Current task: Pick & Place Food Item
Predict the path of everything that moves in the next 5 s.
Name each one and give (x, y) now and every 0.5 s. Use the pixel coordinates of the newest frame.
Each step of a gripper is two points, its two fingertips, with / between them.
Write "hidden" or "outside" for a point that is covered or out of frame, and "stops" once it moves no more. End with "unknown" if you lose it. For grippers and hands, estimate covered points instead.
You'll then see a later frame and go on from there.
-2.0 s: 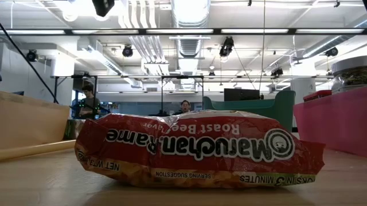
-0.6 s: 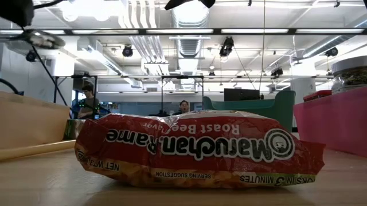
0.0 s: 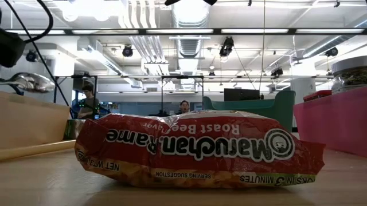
red ramen packet: (198, 149) (198, 149) (198, 149) (198, 149) (198, 149) (198, 149) (198, 149) (198, 149) (192, 149) (180, 147) (173, 146)
metal spoon: (16, 82) (13, 98) hidden hidden hidden hidden hidden hidden hidden hidden hidden
beige plastic bin: (28, 121) (28, 121) (27, 108) (27, 101) (26, 101) (26, 114) (26, 122) stops
robot's left gripper: outside outside outside outside outside outside outside (13, 47)/(15, 32) stops
robot's right gripper: outside/(166, 4) outside outside/(192, 15) outside/(203, 31) outside/(202, 31) outside/(202, 31) outside/(212, 34) (254, 75)/(260, 100) (267, 117)/(243, 123) (254, 156)/(223, 146) (242, 177)/(226, 169)

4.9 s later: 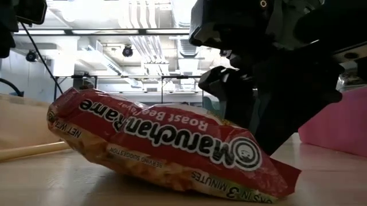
red ramen packet: (171, 146) (180, 144) (183, 113) (196, 74) (212, 35) (221, 22) (231, 46) (247, 68) (259, 86) (264, 105) (266, 110)
robot's left gripper: (13, 45)/(16, 30) (15, 45)/(17, 31) (15, 46)/(18, 31) (15, 45)/(18, 31) (17, 46)/(20, 32) (18, 46)/(21, 32) (18, 46)/(21, 32) (25, 48)/(28, 35) (33, 50)/(36, 37) (35, 50)/(39, 38) (42, 52)/(46, 40)
robot's right gripper: (245, 178)/(223, 168) (233, 167)/(233, 167) (227, 84)/(227, 84) (217, 49)/(217, 49) (224, 2)/(224, 2) outside (231, 22)/(231, 22) (244, 51)/(244, 51) (259, 73)/(259, 73) (264, 93)/(264, 93) (271, 102)/(271, 102)

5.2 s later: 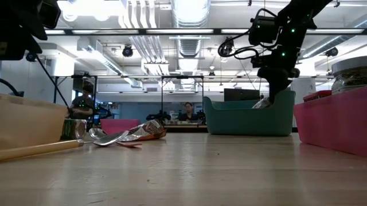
robot's left gripper: (42, 51)/(46, 39) (42, 51)/(46, 38) (42, 51)/(46, 38) (52, 29)/(54, 14) (60, 51)/(60, 41) (62, 76)/(59, 67) (61, 91)/(54, 90) (41, 102)/(46, 103) (42, 112)/(40, 112) (59, 118)/(55, 117) (63, 125)/(53, 126)
robot's right gripper: (271, 102)/(271, 102) (270, 103)/(270, 103) (268, 103)/(274, 104) (268, 96)/(277, 98) (248, 73)/(257, 78) (242, 49)/(250, 58) (245, 43)/(253, 55) (239, 31)/(247, 46) (238, 30)/(246, 46) stops

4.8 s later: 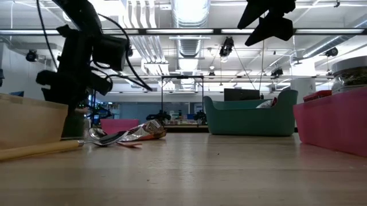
green food can: (67, 129) (69, 130) (76, 122) (106, 73) (146, 13) hidden hidden hidden hidden hidden hidden
robot's left gripper: (65, 123)/(56, 124) (62, 126)/(53, 128) (60, 128)/(55, 130) (95, 82)/(93, 76) (142, 16)/outside outside outside outside outside outside outside
robot's right gripper: (239, 30)/(246, 45) (238, 29)/(244, 44) (234, 25)/(241, 41) outside/(214, 5) outside outside outside outside outside outside outside

